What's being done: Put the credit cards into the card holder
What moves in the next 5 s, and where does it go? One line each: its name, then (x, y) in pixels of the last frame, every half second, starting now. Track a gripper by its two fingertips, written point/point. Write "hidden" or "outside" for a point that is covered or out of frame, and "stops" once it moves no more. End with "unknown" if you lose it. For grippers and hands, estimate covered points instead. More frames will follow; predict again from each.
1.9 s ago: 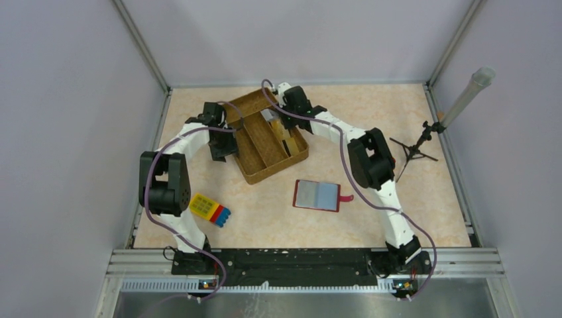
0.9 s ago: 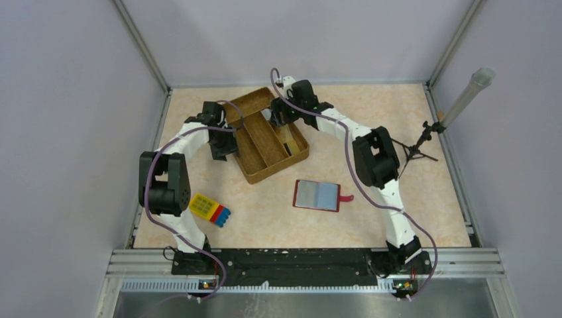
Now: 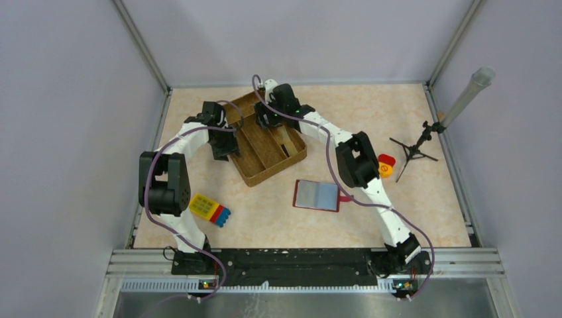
grey credit card with black stripe: hidden hidden (265, 119) (268, 115) (280, 108) (302, 159) (308, 189) (306, 195) (302, 192) (305, 180) (308, 179)
robot's left gripper: (229, 159)/(239, 156) (230, 159)/(240, 156) (230, 159)/(241, 156) (230, 159)/(241, 156) (218, 154)/(240, 147) (262, 147)/(281, 155) (297, 181)/(302, 190) (307, 198)/(307, 198) (306, 192)/(306, 192) (308, 183)/(308, 183) (310, 183)/(310, 183)
robot's right gripper: (255, 124)/(268, 116) (257, 123)/(268, 117) (259, 118)/(264, 115) (268, 114)/(268, 114) (276, 99)/(277, 98) (310, 147)/(311, 147) (309, 180)/(309, 180) (306, 182)/(306, 181) (310, 181)/(316, 180) (312, 175)/(313, 176) (309, 171)/(309, 171)

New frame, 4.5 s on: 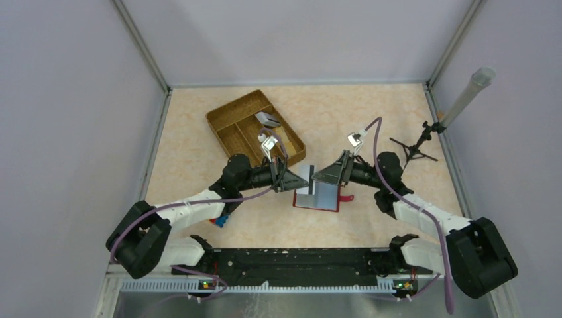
grey credit card with black stripe: (306, 179) (308, 179) (318, 182) (320, 192) (320, 195) (318, 195) (317, 194) stops
robot's left gripper: (308, 183)/(308, 183) (310, 183)/(310, 183) (298, 185)/(310, 184) (288, 196)/(299, 195) (290, 196)/(299, 195) stops
robot's right gripper: (312, 175)/(313, 175) (309, 171)/(309, 171) (320, 174)/(320, 174) (324, 184)/(324, 184) (323, 187)/(323, 187) (322, 187)/(322, 188) (320, 186)/(320, 186) stops

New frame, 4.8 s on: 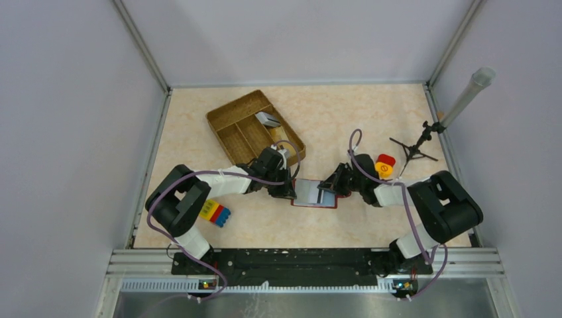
red card holder: (314, 194) (314, 192) (315, 191) (315, 191) (316, 191) (324, 193) stops
robot's left gripper: (293, 197)/(296, 197) (293, 198)/(296, 197) (294, 198)/(295, 197) (294, 198)/(295, 198) (294, 198)/(296, 198) (291, 194)/(296, 194) (294, 189)/(306, 187) (301, 192)/(309, 190) (305, 193)/(309, 192) (304, 194)/(310, 192) (273, 159)/(292, 156)
robot's right gripper: (319, 187)/(319, 187) (314, 185)/(315, 185) (319, 187)/(319, 187) (317, 187)/(317, 187) (313, 185)/(313, 185) (318, 187)/(326, 188) (329, 185)/(340, 185) (327, 191)/(333, 192) (320, 194)/(324, 194) (318, 194)/(323, 194) (305, 149)/(319, 147)

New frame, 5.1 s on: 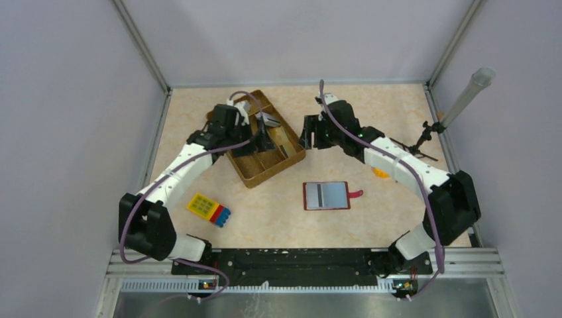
grey credit card with black stripe: (267, 119) (267, 119) (267, 119) hidden hidden hidden (263, 120) (263, 118) (268, 121) (276, 133) (277, 149)
robot's left gripper: (254, 153)/(275, 148) (222, 157)/(241, 147) (227, 163)/(245, 153) (228, 163)/(246, 153) (229, 163)/(246, 153) (230, 163)/(247, 153) (230, 163)/(247, 153) (229, 163)/(246, 153) (227, 155)/(245, 146) (239, 141)/(256, 141) (261, 145)/(274, 151)
robot's right gripper: (299, 142)/(314, 140) (274, 133)/(288, 128) (255, 121)/(271, 115) (252, 126)/(265, 118) (252, 126)/(263, 120) (252, 123)/(260, 118) (254, 118)/(256, 117) (263, 111)/(263, 111) (270, 113)/(270, 113) (283, 117)/(283, 117) (278, 144)/(278, 144)

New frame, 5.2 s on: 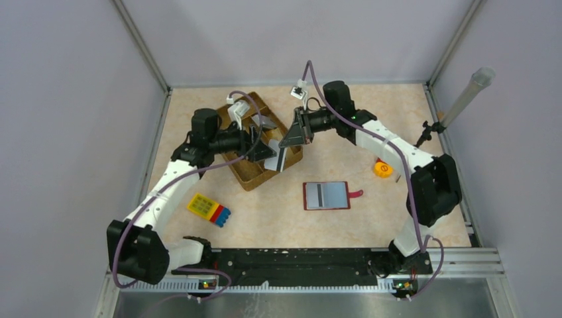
grey credit card with black stripe: (276, 156) (280, 160) (278, 156) (273, 150) (273, 146) (276, 143) (278, 140) (279, 139) (280, 139) (281, 138) (286, 137)
robot's left gripper: (265, 148)/(276, 153) (282, 162)/(282, 162) (280, 160)/(280, 160) (276, 152)/(276, 152) (274, 149)/(274, 149) (279, 147)/(279, 147) (279, 143)/(279, 143) (279, 141)/(279, 141) (281, 142)/(281, 142) (281, 143)/(281, 143) (283, 137)/(284, 137)
robot's right gripper: (278, 146)/(278, 146) (282, 146)/(283, 145) (284, 150)/(286, 146) (279, 160)/(280, 159) (283, 152)/(283, 152) (290, 150)/(290, 150) (291, 159)/(295, 158) (288, 156)/(292, 154) (287, 153)/(289, 153) (288, 152)/(288, 152) (293, 146)/(293, 146)

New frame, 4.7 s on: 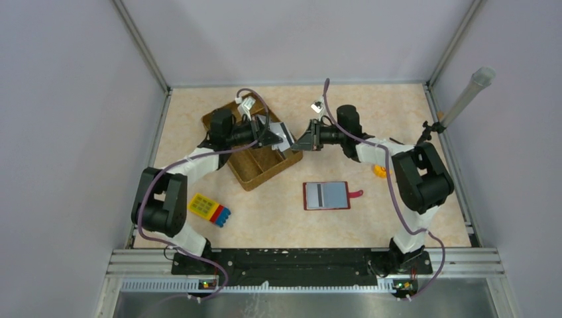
grey credit card with black stripe: (282, 136) (290, 138) (297, 138) (301, 138) (303, 146) (307, 159) (311, 176) (315, 191) (318, 195) stops
robot's left gripper: (282, 140)/(282, 139) (279, 136)/(282, 135) (269, 136)/(280, 132) (285, 140)/(293, 141) (299, 145)/(300, 146) (303, 150)/(303, 150) (311, 179)/(311, 179) (315, 186)/(315, 186) (319, 192)/(319, 192) stops
robot's right gripper: (291, 147)/(291, 147) (298, 148)/(299, 148) (303, 152)/(303, 152) (307, 150)/(307, 150) (310, 158)/(310, 158) (314, 166)/(321, 163) (349, 182)/(365, 185) (358, 195)/(368, 197) (360, 191)/(361, 192) stops

